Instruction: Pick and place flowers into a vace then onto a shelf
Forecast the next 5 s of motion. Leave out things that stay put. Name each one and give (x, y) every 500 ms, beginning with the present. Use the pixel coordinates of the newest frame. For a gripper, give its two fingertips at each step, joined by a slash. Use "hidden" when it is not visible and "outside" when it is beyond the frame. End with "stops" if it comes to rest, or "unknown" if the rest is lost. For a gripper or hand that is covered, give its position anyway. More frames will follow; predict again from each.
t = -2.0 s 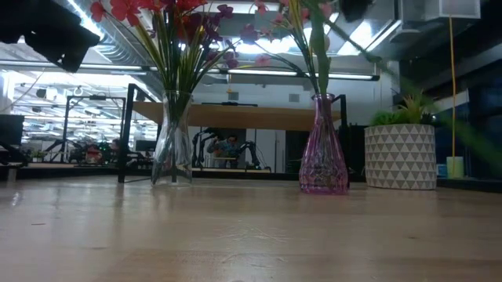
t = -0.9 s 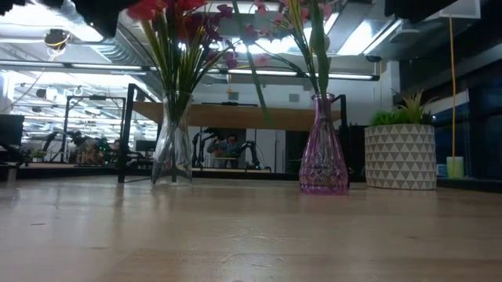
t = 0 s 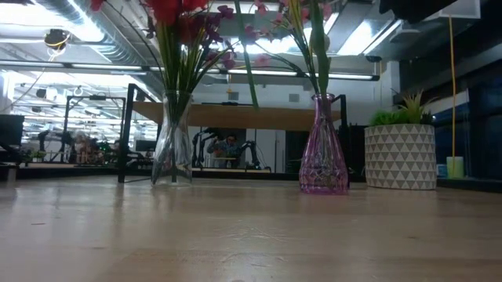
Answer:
long-stemmed artificial flower: (246, 51) (230, 49) (222, 49) (221, 49) (214, 48) (177, 40) (140, 34) (101, 32) (93, 33) (100, 36) (110, 35)

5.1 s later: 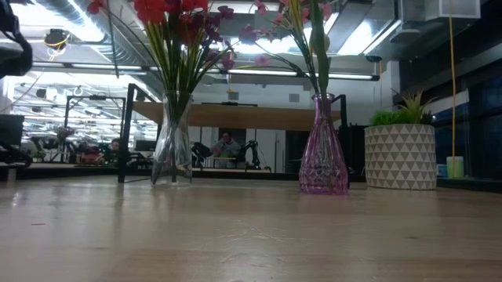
long-stemmed artificial flower: (111, 34) (125, 23) (139, 22) (147, 24) (156, 30) (163, 37) (170, 45) (177, 57) (179, 59) (179, 63) (179, 67)
robot's left gripper: outside outside outside outside outside (167, 3)/(167, 2) (179, 25)/(178, 25) (186, 42)/(185, 42) (181, 32)/(177, 27) (166, 17)/(159, 8) outside

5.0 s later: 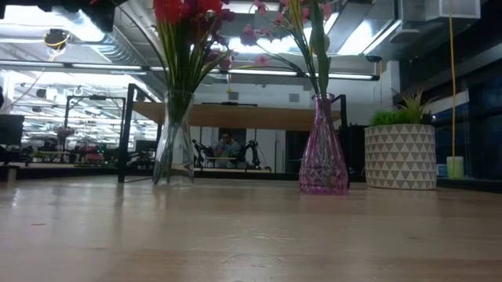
robot's left gripper: outside outside (100, 30)/(100, 30) (108, 65)/(108, 65) (116, 64)/(116, 64) (116, 74)/(116, 74) (116, 74)/(116, 74) (116, 74)/(116, 74) (114, 77)/(114, 77) stops
robot's right gripper: outside outside (333, 21)/(333, 21) (366, 51)/(366, 51) (370, 77)/(370, 77) (366, 91)/(365, 94) (352, 116)/(354, 121) (328, 115)/(335, 120) (310, 116)/(319, 121) (307, 112)/(313, 116) (308, 112)/(312, 115)

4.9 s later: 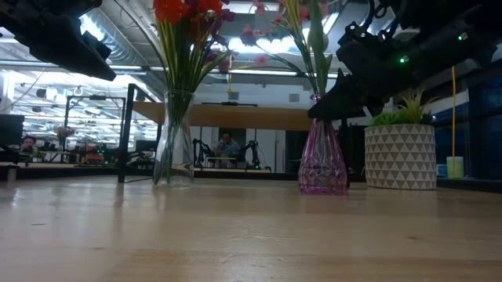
purple glass vase with pink flowers: (322, 146) (324, 113) (337, 76) (336, 70) (320, 78) (312, 67) (308, 58) (305, 55) (297, 70) (294, 81) (294, 86)
robot's right gripper: (308, 112)/(312, 115) (314, 77)/(317, 82) (329, 33)/(330, 39) (326, 37)/(329, 41) (308, 42)/(310, 47) (306, 38)/(309, 41) (304, 25)/(307, 29) (299, 25)/(302, 28) (288, 44)/(291, 48) (283, 60)/(287, 63) (286, 67)/(290, 69)

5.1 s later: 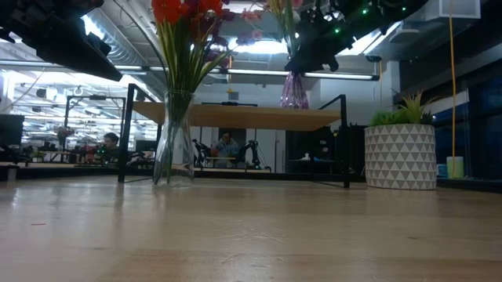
robot's left gripper: (121, 78)/(120, 78) (121, 78)/(120, 78) (121, 78)/(120, 78) (118, 78)/(118, 78) (123, 79)/(117, 77) (132, 78)/(121, 74) (132, 88)/(126, 80) (135, 107)/(130, 99) (150, 112)/(147, 106) (168, 117)/(165, 112) (180, 117)/(177, 111)
robot's right gripper: (286, 67)/(290, 69) (286, 69)/(291, 72) (287, 69)/(294, 73) (304, 58)/(310, 64) (309, 29)/(310, 31) (317, 47)/(317, 47) (325, 50)/(325, 51) (323, 57)/(323, 57) stops

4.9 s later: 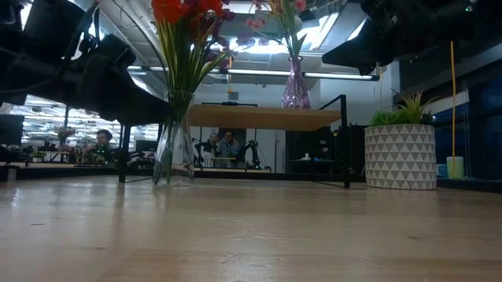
long-stemmed artificial flower: (179, 70) (181, 69) (181, 67) (180, 56) (178, 36) (173, 18) (176, 12) (191, 19) (208, 31) (212, 38) (211, 41)
clear glass vase with red and purple flowers: (176, 139) (178, 139) (178, 139) (177, 132) (170, 100) (168, 60) (175, 44) (188, 55) (203, 74) (206, 82) (206, 85)
robot's left gripper: (176, 118)/(174, 112) (193, 123)/(191, 121) (194, 118)/(194, 115) (195, 111)/(192, 105) (192, 88)/(187, 79) (176, 35)/(172, 24) (182, 25)/(185, 18) (201, 43)/(204, 37) (212, 59)/(215, 55) (216, 66)/(220, 62) (214, 70)/(217, 66)
robot's right gripper: (322, 54)/(322, 54) (323, 55)/(322, 56) (323, 56)/(323, 56) (323, 56)/(323, 56) (323, 56)/(323, 56) (323, 57)/(323, 57) (323, 57)/(323, 57) (323, 56)/(323, 57) (323, 57)/(323, 57) (325, 63)/(325, 64) (326, 64)/(325, 64)

